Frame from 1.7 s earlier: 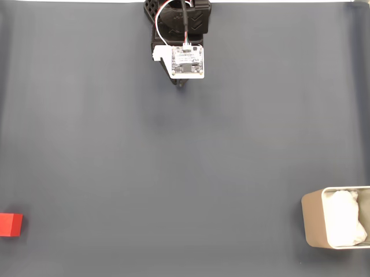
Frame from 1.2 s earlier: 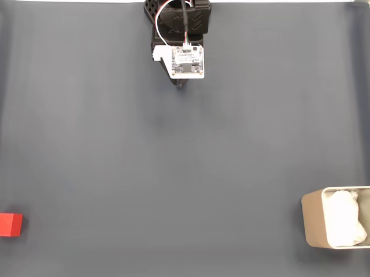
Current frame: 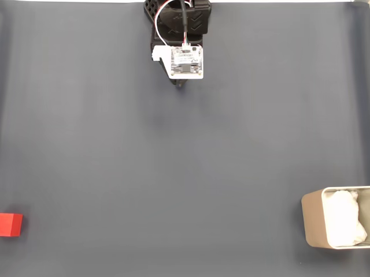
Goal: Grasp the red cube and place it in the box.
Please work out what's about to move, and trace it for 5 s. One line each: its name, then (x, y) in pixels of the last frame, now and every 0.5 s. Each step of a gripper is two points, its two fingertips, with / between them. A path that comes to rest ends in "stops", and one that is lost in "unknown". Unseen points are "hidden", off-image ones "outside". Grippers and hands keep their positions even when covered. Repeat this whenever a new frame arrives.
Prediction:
gripper: (182, 74)/(182, 74) (188, 100)/(188, 100) (187, 103)/(187, 103) (156, 115)/(156, 115) (101, 134)/(101, 134) (67, 160)/(65, 161) (34, 182)/(26, 187) (4, 198)/outside outside outside outside

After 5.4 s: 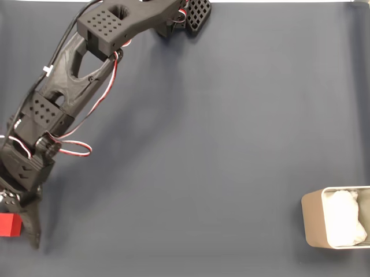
red cube: (9, 225) (13, 230) (13, 230) (10, 230) (11, 230) (18, 236) (55, 249) (161, 254) (275, 228) (338, 210) (369, 206)
gripper: (2, 222)/outside (11, 231)/outside (12, 232)/outside (14, 230)/(2, 238) (16, 232)/(5, 239) (18, 232)/(7, 239) (48, 255)/(38, 264) (158, 261)/(156, 271) (273, 235)/(279, 244) (337, 217)/(348, 225) (365, 214)/outside

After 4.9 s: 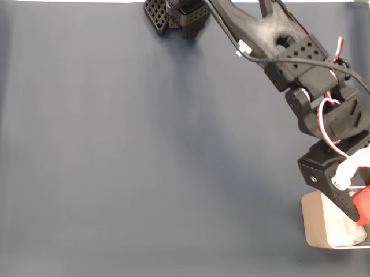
red cube: (368, 205) (367, 209) (359, 212) (354, 216) (351, 218) (350, 218) (343, 216) (342, 213) stops
gripper: (364, 213)/outside (362, 216)/outside (354, 220)/(365, 227) (347, 225)/(357, 233) (347, 225)/(357, 233) (347, 225)/(357, 233) (350, 223)/(369, 238) (350, 222)/outside (350, 222)/outside (350, 223)/outside (291, 240)/(291, 240)

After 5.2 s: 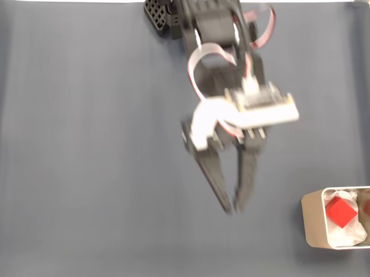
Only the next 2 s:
gripper: (250, 217)/(250, 217) (195, 128)/(195, 128) (185, 98)/(185, 98) (182, 69)/(182, 70) (182, 69)/(182, 69)

